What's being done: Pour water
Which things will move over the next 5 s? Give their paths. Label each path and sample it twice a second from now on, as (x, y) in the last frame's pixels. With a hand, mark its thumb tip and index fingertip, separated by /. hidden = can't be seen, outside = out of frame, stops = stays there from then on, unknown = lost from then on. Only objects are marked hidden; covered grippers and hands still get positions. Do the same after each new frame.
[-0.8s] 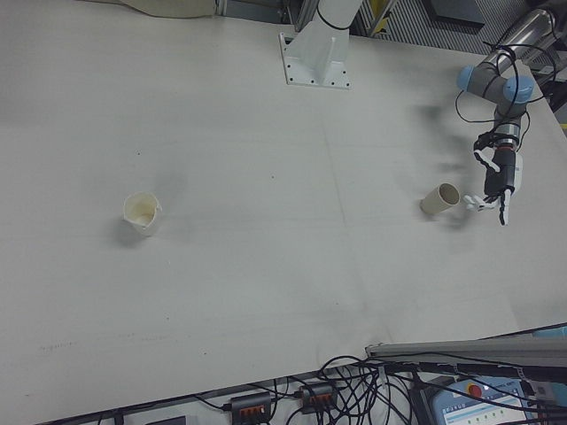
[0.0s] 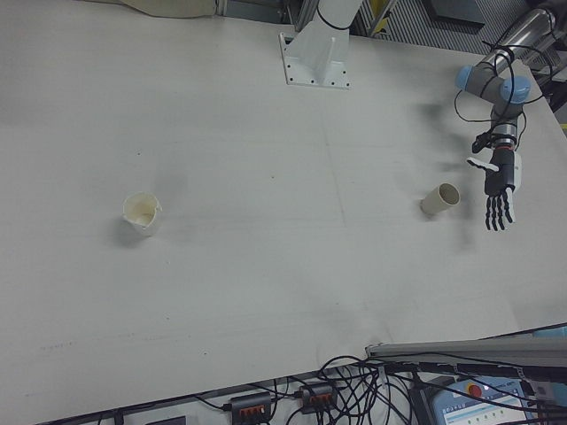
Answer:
beige cylindrical cup: (440, 199) (440, 199) (440, 199) (440, 199) (440, 199) (440, 199) (440, 199) (446, 192) (459, 188) (471, 184) (481, 181)
right robot hand: (468, 160)/(511, 221) (455, 163)/(498, 221) (443, 166)/(485, 220) (431, 169)/(472, 220) (425, 173)/(464, 223) (423, 178)/(450, 219) (421, 184)/(436, 216) (426, 185)/(435, 205) (440, 181)/(448, 202) (455, 177)/(461, 198) (466, 174)/(472, 195)

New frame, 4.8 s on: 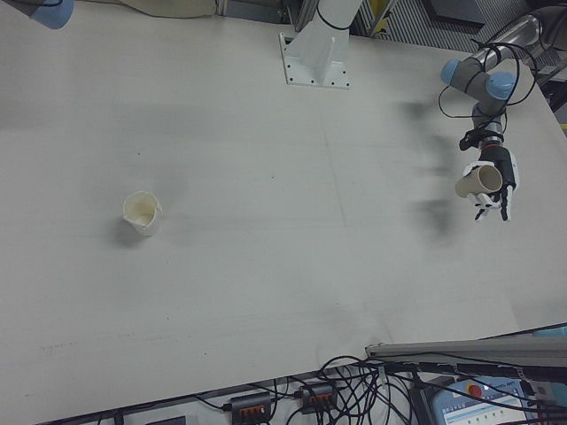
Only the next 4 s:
beige cylindrical cup: (478, 182) (486, 179) (493, 177) (499, 175) (500, 175) stops
left robot hand: outside outside outside (84, 178)/(23, 261) (122, 181)/(74, 257) (159, 184)/(124, 253) (179, 188)/(153, 242) (179, 191)/(159, 223) (178, 191)/(159, 211)
right robot hand: (463, 174)/(469, 196) (471, 173)/(476, 194) (479, 171)/(483, 191) (486, 170)/(490, 189) (487, 170)/(491, 189) stops

